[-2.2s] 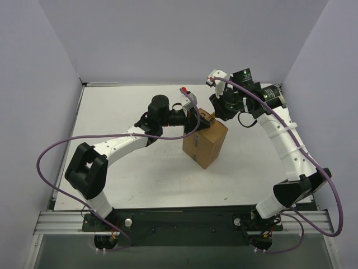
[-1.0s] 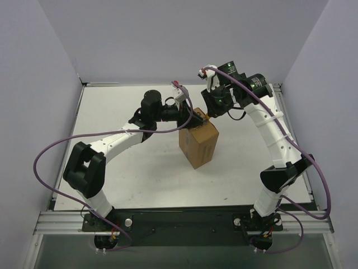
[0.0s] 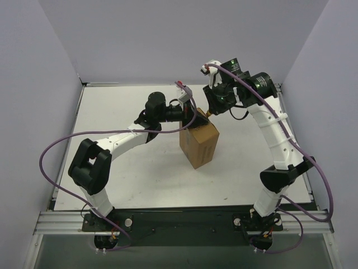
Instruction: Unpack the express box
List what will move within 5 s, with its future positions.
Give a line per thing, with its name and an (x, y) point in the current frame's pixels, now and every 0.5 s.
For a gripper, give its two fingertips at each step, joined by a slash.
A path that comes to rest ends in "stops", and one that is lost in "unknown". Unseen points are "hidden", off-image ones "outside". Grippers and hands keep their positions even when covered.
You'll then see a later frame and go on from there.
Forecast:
yellow utility knife: (213, 110) (217, 113) (218, 114) (217, 114) (216, 112) (217, 113) (216, 113) (216, 113) (216, 115) (219, 113) (216, 112)
robot's right gripper: (210, 111)/(212, 110) (218, 116)/(220, 114) (215, 114)/(217, 113) (214, 115)/(216, 114) (212, 114)/(214, 113) (213, 115)/(215, 114) (212, 115)/(214, 114) (212, 115)/(214, 114) (215, 116)/(217, 115) (216, 115)/(218, 114) (213, 114)/(215, 113)

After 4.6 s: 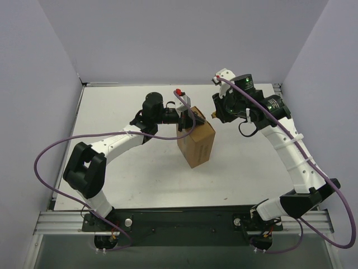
brown cardboard express box: (196, 137) (196, 137) (196, 137) (196, 137) (196, 137) (196, 137) (196, 137) (196, 137) (194, 136) (191, 135) (187, 132)
robot's left gripper: (203, 124)/(203, 124) (203, 124)/(203, 124) (203, 124)/(203, 124) (203, 124)/(203, 124) (203, 124)/(203, 124) (203, 124)/(203, 124) (203, 124)/(203, 124) (203, 124)/(203, 124) (204, 123)/(204, 123) (195, 112)/(196, 115) (192, 110)/(193, 114)
robot's right gripper: (217, 115)/(219, 114) (212, 114)/(214, 113) (211, 116)/(213, 115) (211, 117)/(213, 116) (211, 118)/(213, 117) (212, 118)/(214, 117) (210, 119)/(212, 117) (207, 122)/(208, 121) (224, 93)/(226, 92) (243, 136)/(244, 134) (240, 163)/(247, 148)

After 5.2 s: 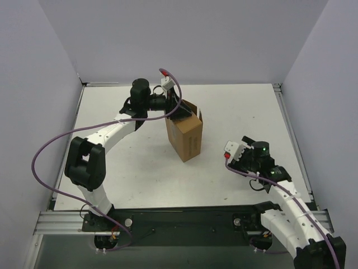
brown cardboard express box: (185, 131) (185, 131) (185, 131) (186, 131) (190, 132) (194, 146) (197, 150) (199, 152) (194, 153) (185, 155) (183, 156)
robot's left gripper: (191, 109)/(192, 114) (185, 95)/(187, 100) (170, 102)/(173, 106) (169, 107)/(172, 111) (163, 100)/(168, 105) (168, 101)/(172, 106) (173, 127)/(176, 133) (176, 123)/(180, 130) (155, 119)/(162, 127) (151, 126)/(158, 137) (163, 131)/(167, 144)
robot's right gripper: (238, 164)/(248, 146) (214, 120)/(230, 111) (196, 112)/(211, 107) (203, 115)/(209, 114) (196, 100)/(196, 100) (198, 125)/(200, 122) (212, 138)/(224, 127) (202, 148)/(213, 137) (200, 147)/(207, 137) (186, 137)/(187, 135) (181, 141)/(181, 136)

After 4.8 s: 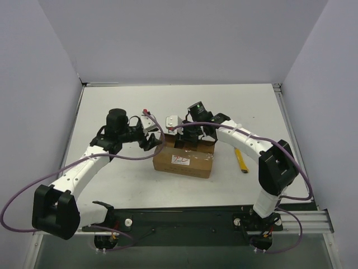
brown cardboard express box: (183, 156) (183, 156) (187, 150) (194, 153) (198, 155) (200, 152) (203, 151) (204, 150) (203, 149) (202, 152) (202, 153)
reddish-brown pack with kraft sleeve: (187, 152) hidden hidden (197, 150) (199, 151) (201, 148) (205, 149) (206, 148) (206, 147) (205, 150) (205, 151)
robot's left gripper: (158, 129)/(163, 142) (171, 125)/(173, 136) (172, 132)/(173, 139) (177, 128)/(177, 128) (179, 134)/(179, 134) (180, 132)/(180, 132) (181, 129)/(181, 129) (182, 127)/(182, 127) (182, 128)/(182, 128) (180, 131)/(180, 131) (180, 133)/(180, 133)
robot's right gripper: (181, 141)/(181, 136) (186, 143)/(187, 138) (202, 129)/(204, 124) (198, 143)/(200, 133) (197, 156)/(199, 145) (200, 159)/(200, 152) (210, 178)/(210, 173) (211, 174)/(211, 170) (211, 134)/(212, 129) (206, 143)/(205, 134) (205, 144)/(203, 136)

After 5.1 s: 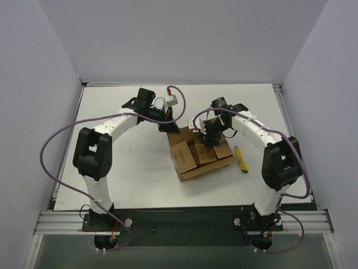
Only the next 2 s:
brown cardboard express box: (202, 153) (202, 153) (202, 153) (198, 149) (189, 143)
reddish-brown pack with kraft sleeve: (205, 151) (206, 151) (209, 141) (233, 113) (265, 135)
robot's left gripper: (181, 132)/(181, 132) (181, 132)/(181, 132) (182, 132)/(182, 132) (172, 131)/(172, 131) (160, 126)/(168, 129)
robot's right gripper: (204, 145)/(203, 137) (203, 146)/(202, 142) (200, 127)/(200, 127) (251, 103)/(251, 103) (255, 124)/(272, 126)

